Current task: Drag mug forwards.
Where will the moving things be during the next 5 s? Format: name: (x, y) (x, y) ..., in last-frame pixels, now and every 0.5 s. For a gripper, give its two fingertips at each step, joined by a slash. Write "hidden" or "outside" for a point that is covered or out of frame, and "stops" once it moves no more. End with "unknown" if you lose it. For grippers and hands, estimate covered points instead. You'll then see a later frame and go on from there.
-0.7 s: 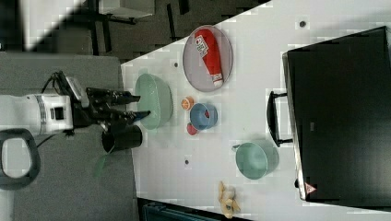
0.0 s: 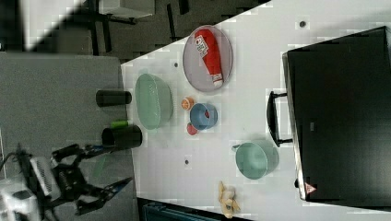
green mug: (256, 159) (256, 159) (256, 159) (257, 159) (255, 156) (250, 149) (248, 136) (248, 117) (249, 96) (250, 74) (248, 64)
black robot gripper: (115, 147)/(133, 178) (177, 142)/(186, 171) (239, 137)/(239, 165) (260, 140)/(257, 163) (262, 139)/(258, 156) (256, 130)/(253, 140) (255, 117)/(252, 124) (256, 98)/(253, 104) (255, 75)/(254, 81) (247, 55)/(247, 61) (246, 43)/(247, 52)

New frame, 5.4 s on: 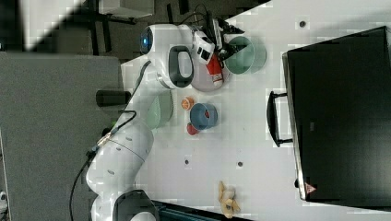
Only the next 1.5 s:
black robot gripper: (245, 32)/(247, 45) (217, 30)/(223, 52) (176, 37)/(189, 64) (124, 54)/(147, 81)

